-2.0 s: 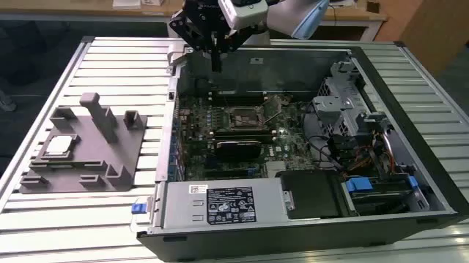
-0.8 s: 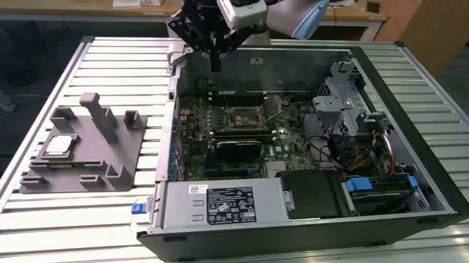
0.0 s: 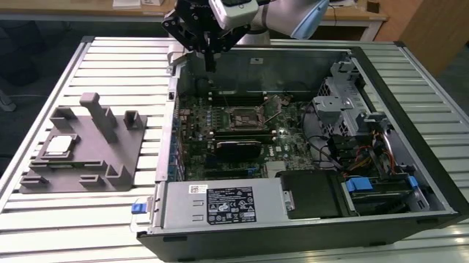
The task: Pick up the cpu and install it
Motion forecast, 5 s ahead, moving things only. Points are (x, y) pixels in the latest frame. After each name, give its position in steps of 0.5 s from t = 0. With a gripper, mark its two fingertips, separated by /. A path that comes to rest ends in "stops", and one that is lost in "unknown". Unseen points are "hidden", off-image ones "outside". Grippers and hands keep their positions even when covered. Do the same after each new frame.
gripper: (211, 69)/(210, 69) (208, 69)/(208, 69) (206, 69)/(205, 69) (201, 69)/(201, 69) (196, 69)/(195, 69) (191, 69)/(191, 69) (189, 69)/(189, 69) (186, 69)/(185, 69) (182, 69)/(182, 69) (179, 69)/(178, 69) (175, 69)/(175, 69)

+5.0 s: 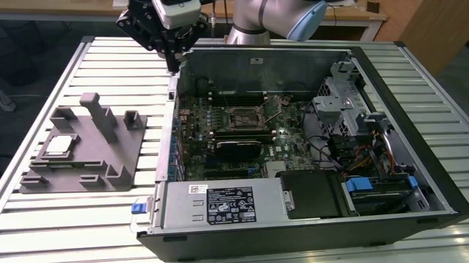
gripper: (175, 69)/(175, 69) (172, 69)/(171, 69) (169, 69)/(169, 69) (166, 69)/(166, 69) (164, 69)/(163, 69) (161, 69)/(160, 69) (157, 69)/(157, 69) (153, 69)/(152, 69) (148, 69)/(147, 69) (142, 69)/(142, 69) (137, 69)/(136, 69)

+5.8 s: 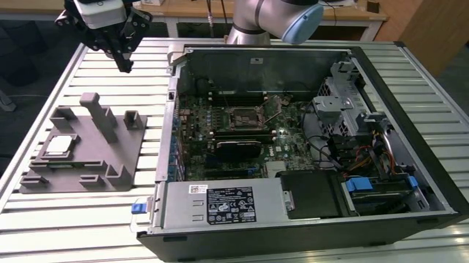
gripper: (128, 69)/(127, 69) (123, 69)/(122, 69) (116, 69)/(116, 69) (110, 69)/(109, 69) (104, 69)/(104, 69) (98, 69)/(97, 69) (92, 69)/(91, 69) (84, 69)/(84, 69) (78, 70)/(77, 70) (71, 70)/(71, 70) (65, 71)/(65, 71)

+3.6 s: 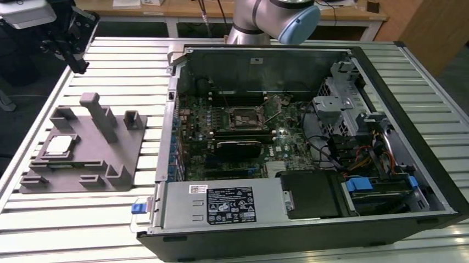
gripper: (83, 69)/(82, 69) (76, 70)/(76, 70) (70, 70)/(70, 70) (64, 71)/(63, 71) (61, 73)/(61, 73) (59, 76)/(58, 76) (56, 79)/(55, 79) (55, 83)/(55, 83) (56, 87)/(56, 87) (58, 91)/(57, 91) (58, 95)/(58, 95)

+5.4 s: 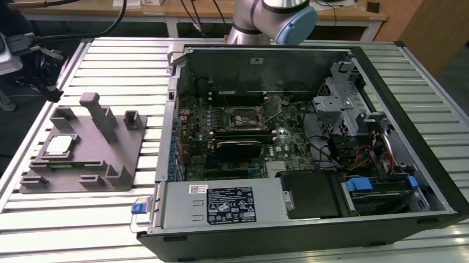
gripper: (57, 97)/(57, 97) (56, 101)/(55, 101) (54, 104)/(54, 104) (54, 105)/(54, 105) (55, 106)/(54, 106) (55, 106)/(54, 106) (53, 106)/(53, 106) (52, 108)/(52, 108) (52, 110)/(51, 110) (50, 112)/(50, 112) (48, 114)/(48, 114)

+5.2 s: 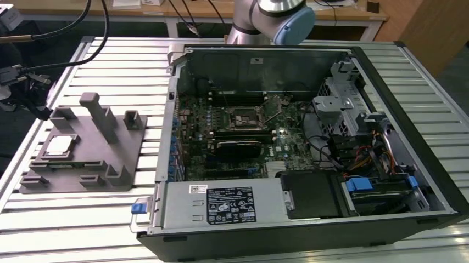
gripper: (47, 116)/(47, 116) (48, 119)/(47, 119) (50, 122)/(49, 122) (52, 125)/(51, 125) (53, 128)/(53, 128) (54, 129)/(54, 129) (54, 131)/(54, 131) (54, 133)/(54, 133) (53, 134)/(53, 134) stops

